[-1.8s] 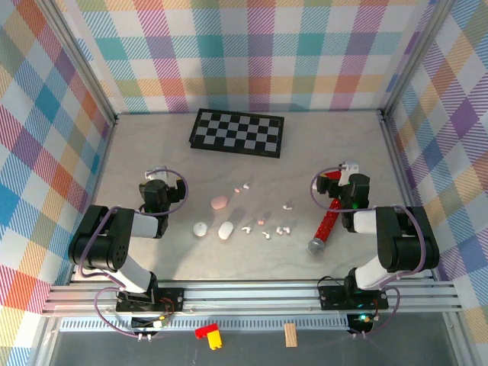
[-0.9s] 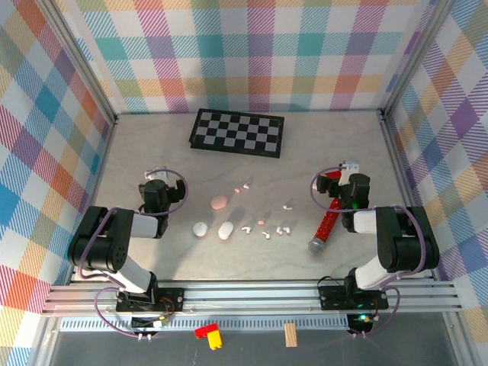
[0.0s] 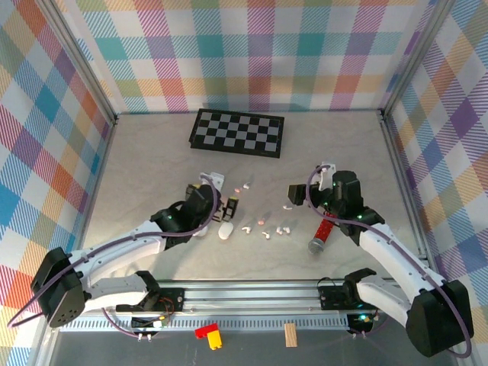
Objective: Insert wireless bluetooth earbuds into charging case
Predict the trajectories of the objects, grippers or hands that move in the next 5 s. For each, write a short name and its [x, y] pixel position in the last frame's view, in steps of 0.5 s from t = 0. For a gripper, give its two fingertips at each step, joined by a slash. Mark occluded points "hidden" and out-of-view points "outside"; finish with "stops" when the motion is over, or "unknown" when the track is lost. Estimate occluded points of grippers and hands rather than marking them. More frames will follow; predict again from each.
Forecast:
white oval charging case: [226, 230] hidden hidden hidden hidden [246, 217] [248, 217] [250, 211] [254, 191] [257, 182] [258, 181]
robot's left gripper: [204, 187]/[231, 198] [219, 221]/[240, 231] [221, 231]/[236, 238] [225, 230]/[234, 235] [231, 214]/[239, 222] [243, 213]/[249, 223] [244, 214]/[250, 225] [240, 209]/[250, 228] [239, 185]/[257, 211] [250, 173]/[259, 194] [256, 177]/[261, 194]
robot's right gripper: [295, 184]/[319, 181] [291, 201]/[312, 201] [291, 204]/[313, 204] [288, 207]/[309, 210] [269, 206]/[282, 210] [251, 213]/[258, 217] [250, 216]/[253, 217] [250, 214]/[253, 215] [260, 185]/[260, 187] [262, 179]/[261, 182] [262, 177]/[262, 180]

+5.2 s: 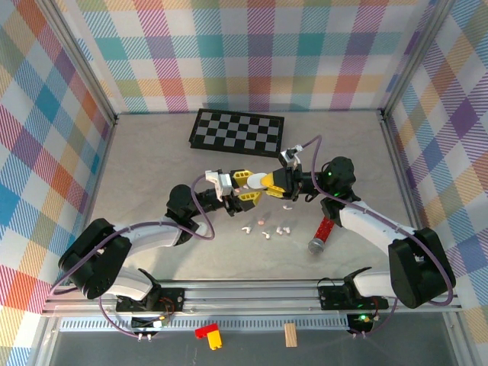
white oval charging case: [258, 181] [258, 181] [258, 181] [259, 182] [258, 184] [257, 186] [256, 188] [255, 188] [255, 188] [249, 183] [246, 183]
robot's left gripper: [257, 177]/[262, 192] [259, 177]/[263, 191] [260, 178]/[263, 189] [260, 179]/[262, 189] [257, 185]/[259, 195] [258, 188]/[259, 198] [257, 189]/[259, 199] [257, 191]/[258, 201] [257, 190]/[257, 200] [251, 184]/[252, 194] [248, 184]/[249, 194]
robot's right gripper: [263, 177]/[262, 180] [262, 177]/[261, 180] [262, 177]/[261, 180] [263, 170]/[264, 180] [270, 183]/[286, 165] [262, 198]/[275, 171] [263, 184]/[281, 158] [263, 175]/[283, 152] [283, 174]/[305, 154] [291, 199]/[308, 201] [274, 224]/[289, 226]

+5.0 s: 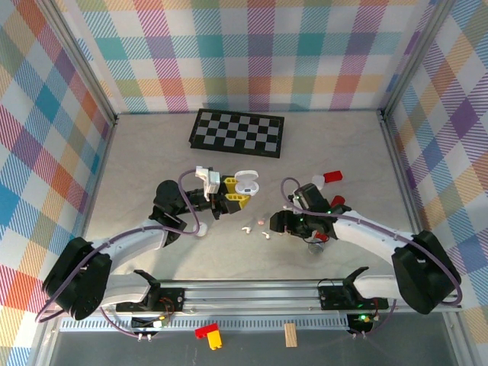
white oval charging case: [246, 183] [242, 186] [240, 187] [238, 186] [237, 185] [236, 185] [231, 181] [223, 174] [217, 169] stops
white earbud: hidden hidden hidden hidden [280, 232] [279, 234] [278, 239] [277, 246] [277, 251] hidden hidden
robot's left gripper: [248, 184]/[249, 194] [242, 187]/[244, 197] [240, 188]/[243, 197] [238, 188]/[241, 197] [237, 186]/[240, 196] [236, 187]/[239, 197] [236, 187]/[239, 196] [223, 175]/[227, 184] [218, 171]/[223, 180] stops
robot's right gripper: [274, 224]/[289, 227] [277, 222]/[292, 225] [274, 227]/[290, 230] [260, 228]/[276, 229] [267, 219]/[284, 218] [265, 227]/[282, 226] [264, 239]/[281, 237] [269, 241]/[287, 237] [271, 243]/[284, 240] [270, 253]/[284, 252] [269, 251]/[281, 250]

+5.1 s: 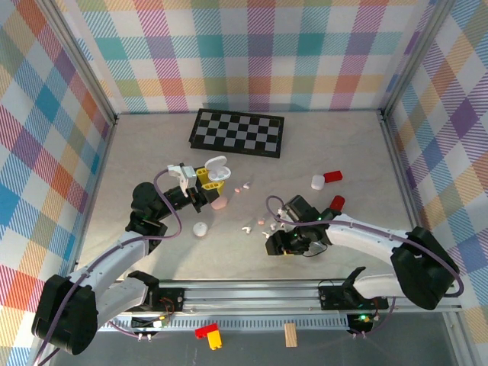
white oval charging case: [217, 169] [217, 169] [217, 169] [217, 169] [217, 169] [217, 170] [217, 170] [217, 170] [218, 171] [221, 172] [226, 176]
robot's left gripper: [218, 171]/[223, 180] [218, 171]/[223, 180] [218, 171]/[223, 180] [218, 171]/[223, 180] [218, 171]/[223, 180] [218, 172]/[223, 180] [218, 172]/[223, 180] [218, 172]/[223, 181] [218, 172]/[223, 181] [221, 173]/[226, 182] [226, 178]/[231, 186]
robot's right gripper: [270, 250]/[281, 249] [271, 244]/[281, 244] [269, 247]/[277, 247] [270, 248]/[275, 249] [270, 249]/[275, 249] [268, 251]/[272, 251] [266, 254]/[272, 253] [267, 256]/[270, 255] [278, 238]/[282, 237] [295, 213]/[299, 212] [287, 197]/[290, 196]

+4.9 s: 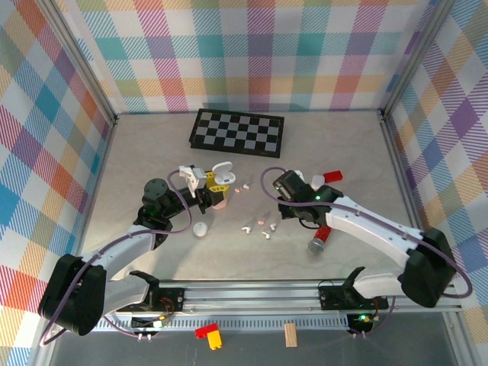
white oval charging case: [223, 174] [239, 185] [242, 188] [242, 188] [243, 187] [243, 185] [239, 181] [233, 179] [233, 179] [223, 173] [199, 158]
white earbud: hidden hidden [245, 195] [243, 194] [243, 193] [244, 190] [241, 187] [236, 184] [235, 184] [225, 178] [203, 162]
robot's left gripper: [225, 176]/[229, 184] [241, 187]/[243, 196] [244, 192]/[245, 201] [244, 190]/[245, 199] [244, 190]/[245, 199] [244, 188]/[246, 197] [238, 181]/[240, 190] [233, 180]/[237, 189] [233, 180]/[236, 189] [228, 176]/[232, 185] [194, 157]/[201, 162]
robot's right gripper: [290, 201]/[293, 200] [263, 185]/[266, 183] [250, 183]/[253, 181] [249, 184]/[252, 182] [250, 184]/[252, 181] [248, 189]/[255, 181] [272, 191]/[288, 180] [279, 214]/[290, 215] [272, 223]/[280, 226] [268, 213]/[277, 215] [268, 221]/[278, 216]

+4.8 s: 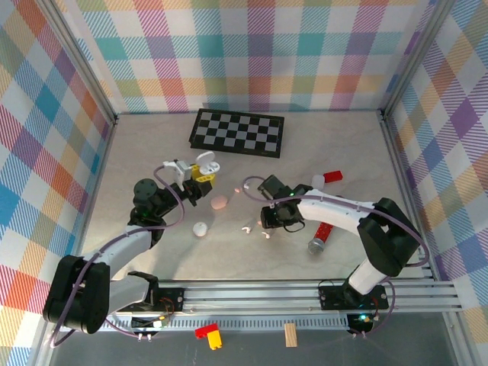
white oval charging case: [208, 163] [186, 150] [187, 151] [187, 152] [208, 160] [232, 169] [249, 174] [252, 175] stops
white earbud: [211, 168] [191, 154] [192, 154] [193, 155] [212, 164] [226, 170] hidden hidden hidden hidden hidden
robot's left gripper: [209, 166]/[214, 173] [188, 153]/[195, 158] [188, 154]/[195, 159] [189, 155]/[196, 160] [205, 161]/[212, 167] [234, 172]/[240, 179] [254, 177]/[259, 186] stops
robot's right gripper: [269, 219]/[280, 217] [267, 222]/[275, 217] [270, 221]/[275, 217] [271, 222]/[274, 219] [272, 204]/[276, 203] [263, 183]/[266, 184] [253, 174]/[255, 175] [252, 175]/[255, 175] [251, 173]/[256, 174] [253, 170]/[262, 170] [250, 157]/[257, 157]

